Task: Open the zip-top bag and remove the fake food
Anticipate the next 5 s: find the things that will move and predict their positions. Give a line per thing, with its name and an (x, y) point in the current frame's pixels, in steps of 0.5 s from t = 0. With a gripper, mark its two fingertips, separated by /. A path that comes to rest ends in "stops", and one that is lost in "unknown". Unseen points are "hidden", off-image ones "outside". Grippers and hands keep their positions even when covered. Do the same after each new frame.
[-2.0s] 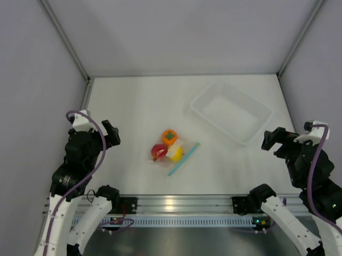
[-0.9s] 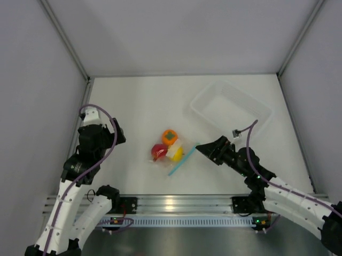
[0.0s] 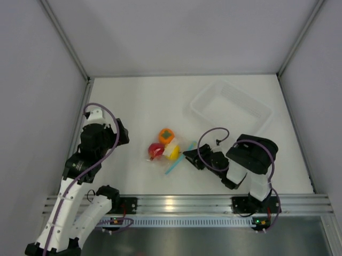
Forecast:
clear zip-top bag with blue seal: (169, 151) (169, 151) (168, 151) (168, 150) (169, 149) (178, 141) (186, 134) (189, 137) (203, 160) (202, 162) (200, 163)
yellow fake pear: (172, 152) (170, 151) (170, 151) (169, 151) (170, 149) (177, 142) (184, 135) (190, 139) (203, 162) stops
orange fake persimmon: (166, 136) (165, 135) (163, 135) (162, 135) (164, 134) (178, 128) (191, 121) (179, 126) (193, 151) (185, 158) (182, 164)
red fake pomegranate: (156, 150) (155, 150) (154, 150) (153, 150) (156, 149) (172, 146) (187, 143) (186, 146) (207, 165) (205, 168) (203, 172)
robot's left gripper: (107, 135)/(127, 131) (109, 135)/(129, 131) (111, 135)/(130, 131) (111, 135)/(131, 131) (111, 135)/(131, 131) (111, 135)/(131, 131) (113, 134)/(132, 130) (137, 116)/(151, 121) (171, 117)/(176, 131) (184, 132)/(183, 151) (189, 140)/(188, 153)
robot's right gripper: (184, 153)/(187, 157) (181, 152)/(184, 156) (181, 151)/(183, 154) (181, 148)/(184, 151) (179, 148)/(181, 150) (178, 146)/(178, 146) (181, 128)/(181, 128) (198, 133)/(198, 133) (202, 157)/(202, 157) (203, 157)/(203, 157) (204, 155)/(204, 155)

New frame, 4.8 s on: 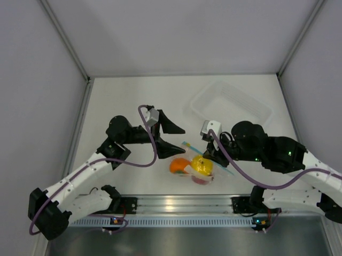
clear zip-top bag with blue seal: (199, 164) (202, 161) (200, 162) (199, 164) (198, 165) (198, 166) (198, 166) (197, 154) (193, 143) (187, 142) (191, 154)
yellow fake pear: (201, 165) (206, 162) (205, 162) (204, 165) (203, 167) (203, 169) (203, 167) (200, 155) (194, 143) (189, 142) (193, 155)
orange fake persimmon: (180, 166) (185, 158) (183, 162) (182, 165) (181, 166) (180, 167) (180, 167) (181, 151) (178, 140) (172, 142) (173, 156)
red fake pomegranate: (201, 176) (206, 165) (203, 168) (201, 171) (200, 172) (200, 173) (200, 173) (201, 165) (198, 157) (188, 153) (190, 166)
robot's left gripper: (185, 132)/(185, 150) (192, 147)/(191, 152) (192, 149)/(192, 149) (192, 151)/(192, 151) (192, 155)/(192, 155) (192, 155)/(192, 155) (192, 154)/(192, 154) (190, 137)/(190, 137) (179, 119)/(179, 119) (176, 119)/(176, 119) (185, 140)/(185, 140)
robot's right gripper: (203, 155)/(203, 155) (206, 154)/(206, 154) (208, 153)/(208, 153) (201, 152)/(203, 147) (186, 154)/(187, 147) (185, 153)/(186, 149) (187, 151)/(187, 151) (199, 147)/(199, 146) (213, 147)/(214, 146) (211, 153)/(211, 152) (211, 152)/(215, 146)

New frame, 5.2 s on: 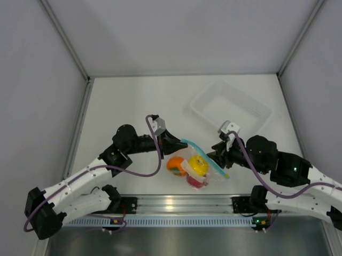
clear zip-top bag with blue seal: (196, 164) (193, 159) (195, 157) (183, 154) (180, 147) (183, 142) (184, 141) (182, 139) (171, 133) (172, 141) (173, 143)
yellow fake pear: (198, 165) (198, 162) (195, 158) (185, 159) (179, 153) (181, 146) (182, 144) (181, 140) (175, 135) (176, 144) (176, 147)
orange fake persimmon: (177, 166) (176, 156) (182, 153) (167, 148) (177, 141) (181, 134) (183, 134) (181, 133) (168, 126) (171, 133) hidden
red fake pomegranate: (197, 179) (192, 165) (190, 159) (173, 166) (178, 161) (183, 154) (186, 153) (183, 151) (161, 142) (162, 148) (160, 148)
robot's left gripper: (187, 144)/(187, 144) (189, 148)/(189, 148) (189, 148)/(189, 148) (187, 133)/(187, 134) (173, 123)/(181, 126) (169, 126)/(180, 127) (169, 131)/(176, 132) (172, 134)/(172, 134) (166, 113)/(166, 113) (171, 132)/(171, 132) (178, 132)/(178, 132)
robot's right gripper: (207, 153)/(211, 147) (202, 155)/(207, 148) (201, 155)/(203, 152) (193, 152)/(193, 152) (186, 145)/(186, 145) (187, 136)/(187, 136) (188, 135)/(188, 135) (190, 133)/(190, 133) (187, 137)/(187, 137) (186, 144)/(189, 144) (186, 139)/(188, 139)

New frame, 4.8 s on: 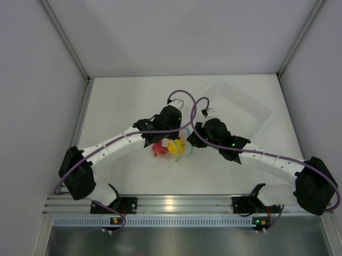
yellow fake pear: (176, 147) (176, 147) (176, 147) (176, 148) (176, 148) (176, 148) (176, 147) (179, 146) (187, 142) (198, 127) (215, 98)
robot's right gripper: (188, 138)/(190, 138) (185, 144)/(186, 143) (185, 145)/(186, 145) (184, 145)/(185, 145) (184, 146)/(185, 146) (184, 146)/(185, 146) (184, 146)/(184, 146) (185, 143)/(185, 143) (192, 138)/(192, 138) (205, 124)/(205, 124) (220, 96)/(220, 96)

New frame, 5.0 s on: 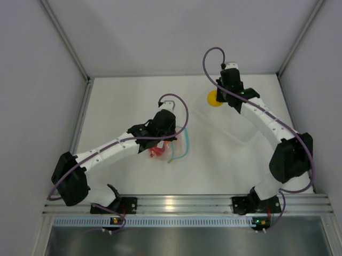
clear zip-top bag with blue seal: (170, 145) (171, 143) (173, 143) (177, 141) (177, 141) (178, 141) (185, 144) (187, 146) (185, 145) stops
orange fake persimmon: (165, 138) (172, 139) (174, 139) (176, 136) (177, 136) (178, 132) (185, 138) (185, 139) (186, 140) (183, 141) (183, 141)
red fake pomegranate: (157, 149) (160, 151) (163, 152) (167, 152) (169, 152) (171, 150) (190, 154) (192, 155) (191, 153) stops
robot's left gripper: (175, 133)/(175, 133) (173, 131)/(173, 131) (173, 131)/(173, 131) (173, 128)/(173, 128) (173, 128)/(173, 128) (172, 128)/(172, 128) (169, 134)/(170, 134) (169, 138)/(169, 137) (169, 140)/(169, 140) stops
robot's right gripper: (220, 96)/(220, 96) (223, 94)/(223, 94) (222, 98)/(228, 98) (193, 116)/(196, 115) (177, 133)/(179, 133) (181, 134)/(184, 134) (195, 129)/(197, 128) (188, 139)/(192, 137) (182, 139)/(188, 137) (173, 141)/(184, 137) (171, 142)/(181, 139)

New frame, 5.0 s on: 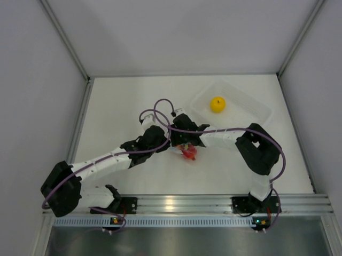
clear zip-top bag with blue seal: (184, 145) (182, 143) (179, 143) (179, 141) (179, 140) (178, 140) (177, 141) (177, 140) (177, 139) (177, 141) (174, 144)
orange fake persimmon: (183, 141) (180, 139) (178, 139) (179, 137) (210, 111) (236, 111) (234, 113) (235, 116) hidden (246, 126) (246, 126)
red fake pomegranate: (189, 151) (189, 150) (184, 151) (184, 150) (184, 149) (183, 150) (181, 151) (178, 151) (176, 151) (175, 152) (172, 153)
robot's left gripper: (169, 142)/(169, 142) (168, 139)/(168, 139) (164, 135)/(164, 135) (162, 134)/(163, 134) (162, 134)/(163, 134) (163, 134)/(163, 134) (163, 134)/(163, 134) (164, 131)/(164, 131) (164, 131)/(165, 131) (165, 131)/(165, 131) (163, 138)/(163, 138)
robot's right gripper: (172, 142)/(181, 139) (171, 140)/(181, 136) (169, 139)/(179, 134) (169, 135)/(180, 130) (201, 110)/(212, 108) (231, 111)/(242, 113) (228, 110)/(241, 112) (221, 96)/(231, 97) (179, 130)/(184, 128) (176, 145)/(180, 143) (170, 153)/(177, 150)

